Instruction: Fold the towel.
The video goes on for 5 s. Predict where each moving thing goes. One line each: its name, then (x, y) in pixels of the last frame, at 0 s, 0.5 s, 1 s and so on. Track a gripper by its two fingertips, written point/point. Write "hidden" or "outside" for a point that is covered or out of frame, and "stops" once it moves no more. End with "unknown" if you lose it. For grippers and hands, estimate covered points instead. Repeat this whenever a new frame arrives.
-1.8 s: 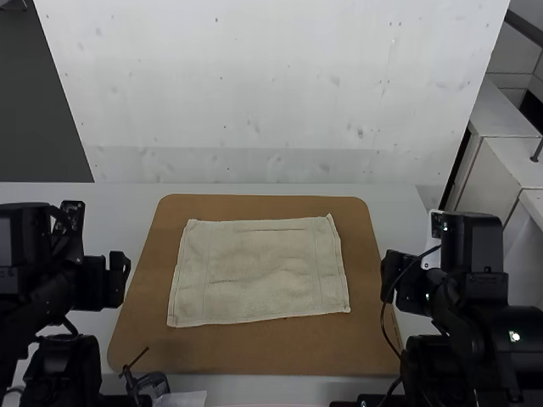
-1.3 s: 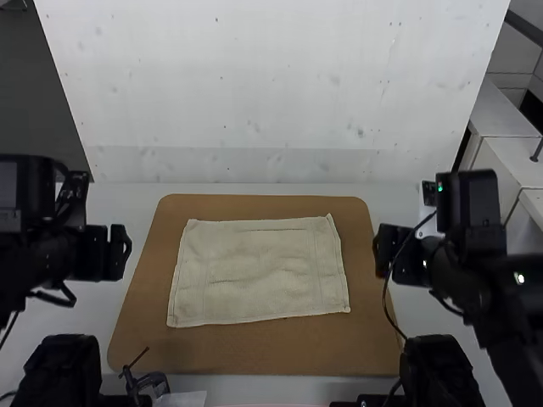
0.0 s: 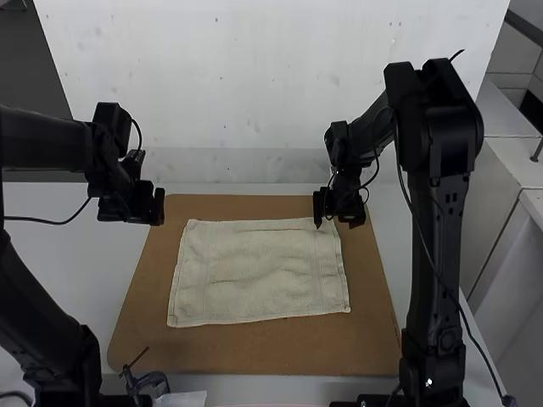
beige towel: (260, 270) (260, 270) (260, 269) (261, 267) (263, 265) (265, 245) (266, 241) (268, 256) (270, 269) stops
left gripper: (124, 220)/(160, 222) (134, 227)/(166, 229) (149, 229)/(173, 231) (166, 227)/(182, 228) (183, 225)/(191, 226) (190, 203)/(194, 202) (187, 208)/(191, 207) (184, 243)/(189, 241) (185, 272)/(189, 270) (187, 263)/(192, 262) (181, 254)/(198, 250)
right gripper: (318, 227)/(350, 226) (318, 227)/(331, 226) (320, 225)/(324, 224) (322, 222)/(326, 221) (324, 219)/(328, 219) (323, 197)/(328, 197) (325, 203)/(329, 203) (332, 233)/(336, 233) (340, 253)/(344, 253) (335, 253)/(339, 253) (330, 250)/(344, 250)

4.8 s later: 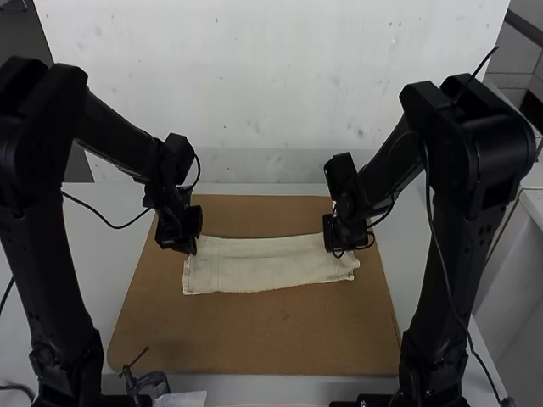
beige towel: (269, 264) (270, 267) (270, 267) (270, 267) (285, 264) (339, 255) (327, 252) (316, 249) (312, 248) stops
left gripper: (192, 254)/(196, 253) (164, 254)/(202, 246) (157, 226)/(194, 216) (152, 234)/(189, 222) (151, 234)/(188, 222) (149, 229)/(187, 217) (148, 234)/(186, 222) (146, 238)/(185, 226) (146, 240)/(185, 229) stops
right gripper: (331, 250)/(335, 250) (327, 249)/(358, 250) (335, 248)/(369, 259) (342, 251)/(348, 253) (358, 249)/(364, 251) (403, 238)/(408, 239) (354, 230)/(359, 231) (304, 223)/(309, 223) (294, 225)/(299, 225) (294, 230)/(299, 230) (294, 235)/(299, 235)

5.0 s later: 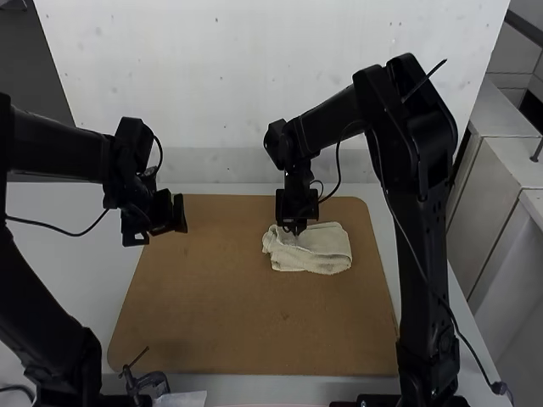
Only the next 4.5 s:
left gripper: (148, 243)/(186, 232) (148, 245)/(186, 234) (139, 236)/(179, 223) (124, 220)/(167, 202) (107, 198)/(154, 181) (91, 195)/(140, 180) (79, 228)/(128, 213) (78, 258)/(126, 249) stops
right gripper: (294, 235)/(299, 235) (281, 245)/(286, 245) (292, 225)/(307, 228) (318, 187)/(350, 194) (366, 190)/(404, 202) (400, 215)/(436, 229) (404, 229)/(440, 242) (405, 251)/(440, 262) (398, 269)/(432, 277) (394, 270)/(426, 277)

